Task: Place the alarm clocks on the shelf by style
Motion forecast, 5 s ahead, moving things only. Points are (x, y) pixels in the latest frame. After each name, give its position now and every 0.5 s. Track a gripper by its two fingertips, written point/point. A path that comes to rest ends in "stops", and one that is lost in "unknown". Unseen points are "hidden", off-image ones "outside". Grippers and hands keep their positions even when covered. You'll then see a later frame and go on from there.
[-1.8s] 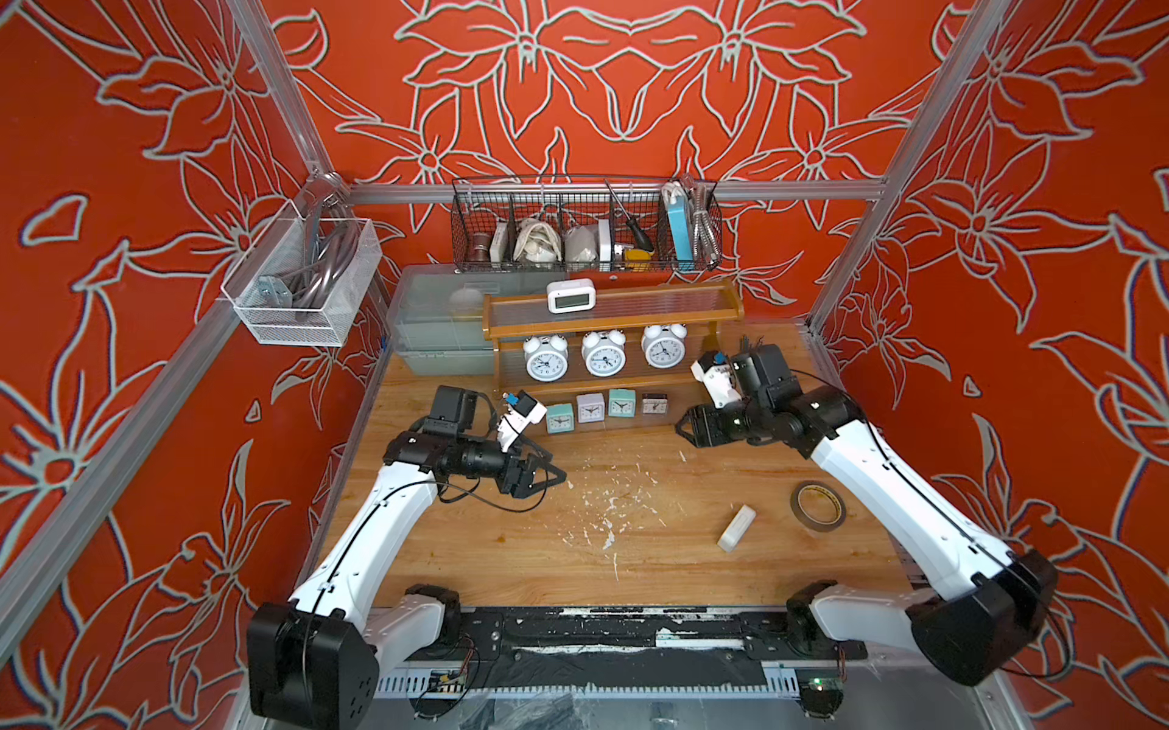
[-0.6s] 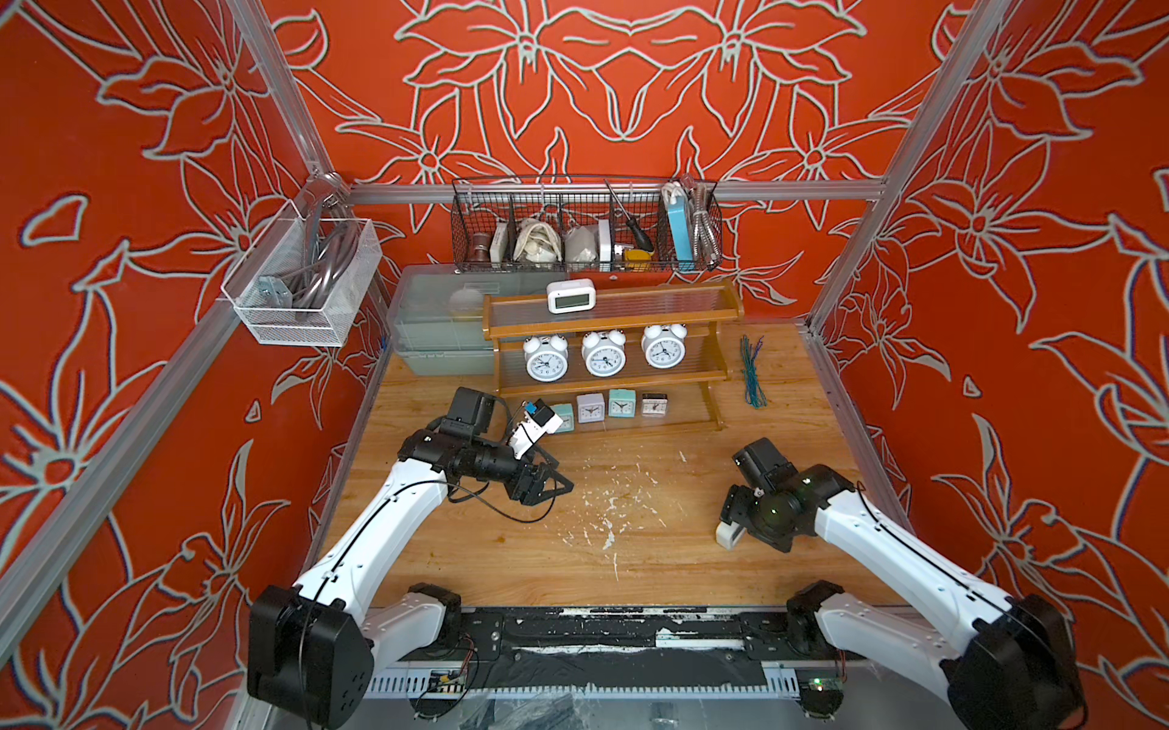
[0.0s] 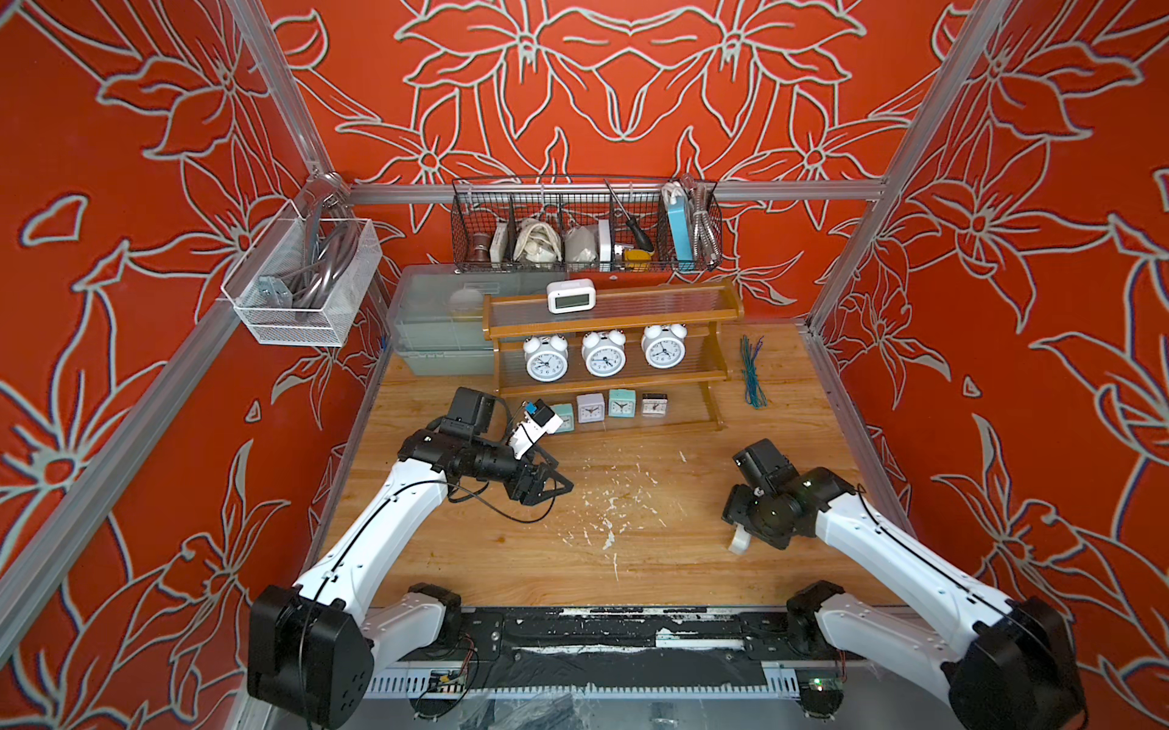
white rectangular digital alarm clock: (743, 531) (742, 529) (734, 513) (676, 456) (634, 434) (615, 444) (612, 449) (607, 445) (593, 437) (579, 438) (588, 451)
robot's left gripper: (557, 465)/(571, 487) (557, 465)/(571, 487) (557, 465)/(571, 487) (571, 435)/(589, 465) (590, 442)/(604, 481) (592, 446)/(603, 482) (592, 448)/(598, 470) (590, 449)/(596, 466) (570, 438)/(578, 451) (567, 441)/(573, 450) (577, 454)/(578, 463)
robot's right gripper: (729, 513)/(761, 530) (736, 518)/(758, 530) (731, 499)/(745, 507) (677, 449)/(686, 459) (640, 427)/(644, 440) (614, 436)/(618, 449) (605, 441)/(609, 455) (603, 438)/(609, 458) (618, 428)/(630, 457) (620, 425)/(634, 426) (624, 458)/(625, 437)

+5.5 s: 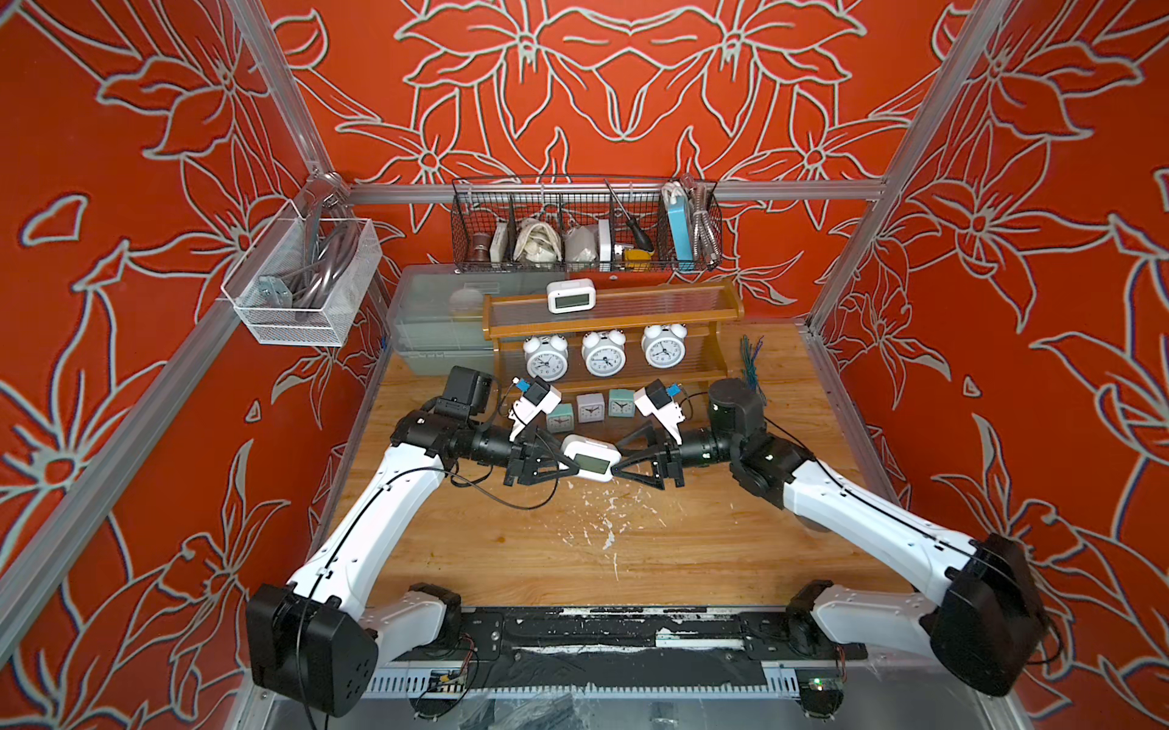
white rectangular digital alarm clock: (590, 458) (587, 460) (597, 442) (620, 385) (635, 321) (637, 297) stops
robot's left gripper: (577, 459)/(577, 468) (577, 462)/(577, 471) (576, 459)/(576, 473) (553, 443)/(561, 461) (548, 440)/(556, 458) stops
robot's right gripper: (612, 471)/(611, 451) (605, 464)/(603, 449) (608, 459)/(606, 448) (636, 396)/(639, 384) (650, 323)/(657, 311) (647, 303)/(653, 293) (650, 295)/(656, 285) (649, 297)/(656, 288) (651, 295)/(657, 286) (648, 300)/(657, 286) (656, 308)/(664, 294)

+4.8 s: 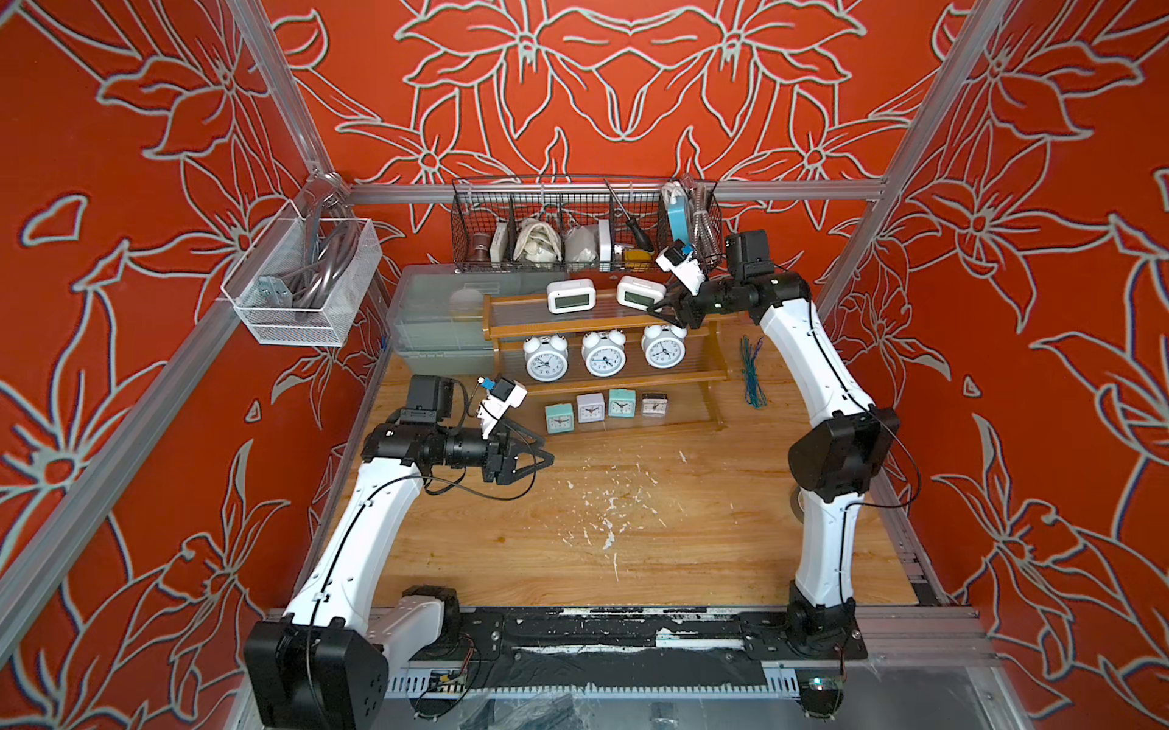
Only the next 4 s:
robot's left gripper: (543, 442)/(551, 459) (543, 442)/(551, 459) (538, 437)/(550, 454) (519, 428)/(541, 444) (487, 426)/(525, 440) (475, 436)/(515, 446) (470, 435)/(512, 444) (467, 439)/(508, 443) (461, 431)/(503, 433)
robot's right gripper: (649, 310)/(658, 296) (664, 304)/(673, 292) (671, 298)/(686, 283) (713, 352)/(751, 343) (740, 415)/(789, 414) (742, 425)/(789, 425) stops

